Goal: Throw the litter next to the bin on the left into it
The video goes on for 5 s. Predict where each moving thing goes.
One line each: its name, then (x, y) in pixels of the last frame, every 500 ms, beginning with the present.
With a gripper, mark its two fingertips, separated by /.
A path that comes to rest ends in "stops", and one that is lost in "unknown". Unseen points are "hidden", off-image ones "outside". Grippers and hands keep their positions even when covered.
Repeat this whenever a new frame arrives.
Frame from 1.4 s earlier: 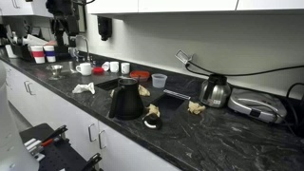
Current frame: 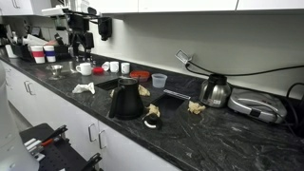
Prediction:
crumpled white paper: (84, 88) (84, 88) (84, 88) (84, 88) (84, 88) (84, 88) (84, 88) (84, 88) (86, 88) (88, 88) (91, 79)
black robot gripper: (76, 57)/(89, 58) (77, 57)/(89, 59) (78, 59)/(91, 61) (81, 65)/(93, 68) (80, 66)/(92, 69) (80, 72)/(91, 75) (82, 80)/(93, 84) (84, 83)/(95, 88) (87, 85)/(95, 88) (91, 85)/(95, 87) (95, 75)/(97, 76)

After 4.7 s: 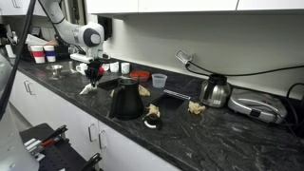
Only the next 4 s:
crumpled white paper: (88, 88) (93, 74) (100, 62) (102, 70) (105, 78) (108, 82) hidden hidden hidden
black robot gripper: (93, 85)/(95, 87) (96, 70)/(98, 71) (101, 58)/(104, 58) (104, 66)/(106, 66) (107, 74)/(108, 74) (107, 76)/(112, 77) (108, 76)/(117, 76) stops

